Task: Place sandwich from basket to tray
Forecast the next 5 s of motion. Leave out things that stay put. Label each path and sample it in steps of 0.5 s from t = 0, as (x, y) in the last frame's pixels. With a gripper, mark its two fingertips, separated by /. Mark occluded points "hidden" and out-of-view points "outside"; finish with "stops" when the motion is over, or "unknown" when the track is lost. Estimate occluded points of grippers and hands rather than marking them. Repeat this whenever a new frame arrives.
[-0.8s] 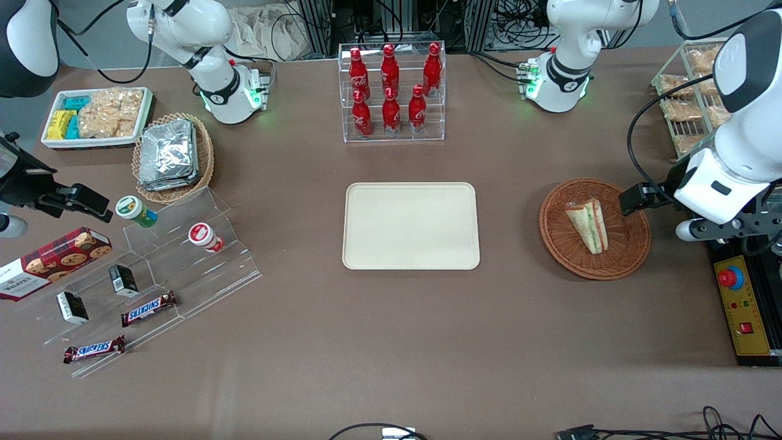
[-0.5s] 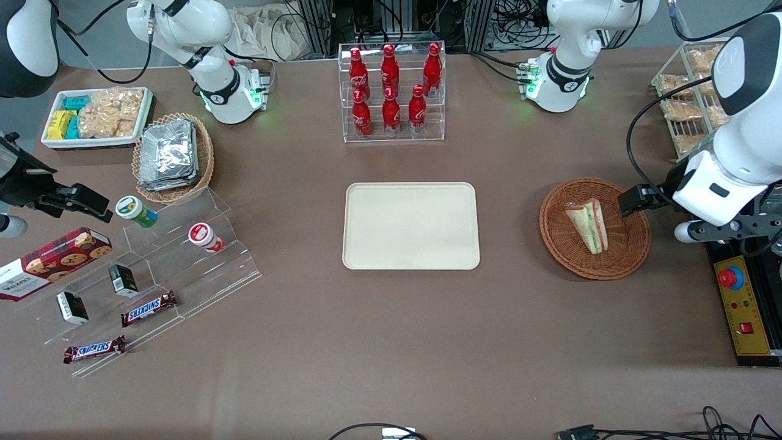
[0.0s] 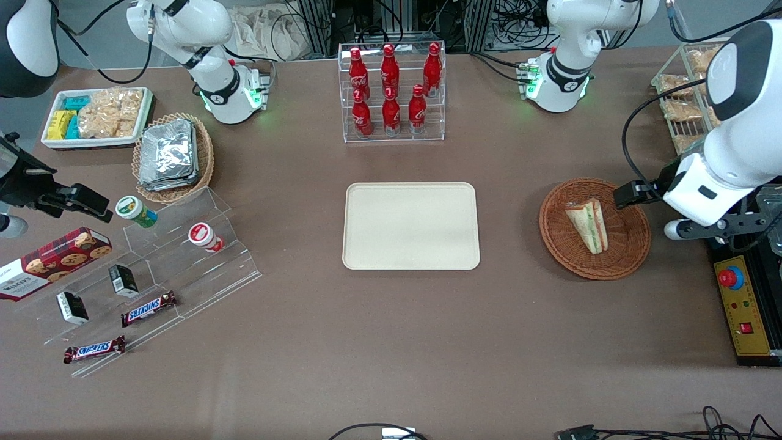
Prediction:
wrapped triangular sandwich: (589, 225) (589, 225) (589, 225) (589, 225) (589, 225) (590, 225) (628, 205) (661, 187) (547, 181) (488, 203) (469, 228)
gripper: (620, 204)/(667, 199) (609, 208)/(649, 199) (589, 218)/(621, 206) (581, 226)/(611, 213) (577, 220)/(606, 209) (586, 219)/(599, 214) (617, 201)/(623, 199) (663, 170)/(672, 169) (531, 161)/(540, 159) (480, 180)/(488, 178) (462, 211)/(468, 211)

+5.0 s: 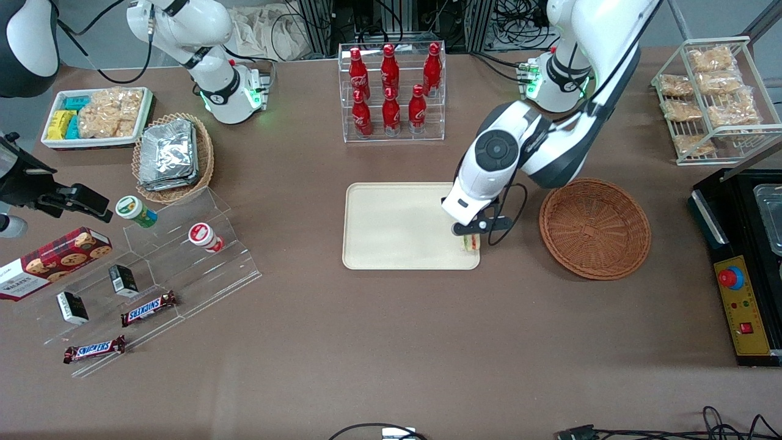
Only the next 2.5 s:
gripper: (461, 213)/(468, 212) (456, 224)/(462, 224) (451, 225)/(469, 224) (467, 216)/(505, 210) (563, 197)/(611, 192) (639, 188)/(688, 183)

